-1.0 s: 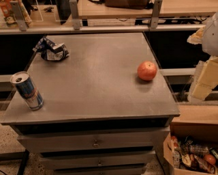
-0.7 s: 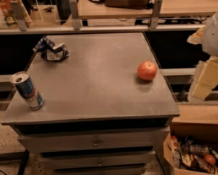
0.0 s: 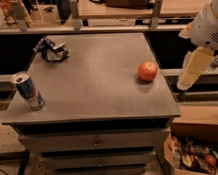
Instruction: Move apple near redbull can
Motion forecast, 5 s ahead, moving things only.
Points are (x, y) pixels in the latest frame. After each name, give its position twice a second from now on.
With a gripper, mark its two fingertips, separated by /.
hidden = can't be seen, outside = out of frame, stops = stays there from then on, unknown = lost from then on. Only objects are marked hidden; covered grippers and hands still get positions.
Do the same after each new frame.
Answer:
red apple: (147, 71) (147, 71) (147, 71) (147, 71) (146, 71) (138, 64) (130, 56) (105, 58) (81, 64) (69, 69) (63, 76)
robot gripper: (181, 87)/(180, 35) (167, 83)/(169, 39) (153, 79)/(159, 43) (147, 80)/(150, 53) (141, 80)/(142, 63) (133, 73)/(134, 55) (126, 66)/(127, 46) (102, 69)/(100, 48) (79, 76)/(73, 55) (68, 82)/(62, 61) (62, 88)/(55, 67)

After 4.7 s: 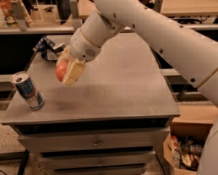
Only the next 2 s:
red apple: (66, 71) (61, 78) (58, 82) (55, 85) (53, 88)
robot gripper: (66, 83)/(59, 63) (60, 90)/(53, 69) (57, 94)/(50, 73) (54, 97)/(47, 76) (52, 100)/(45, 79)

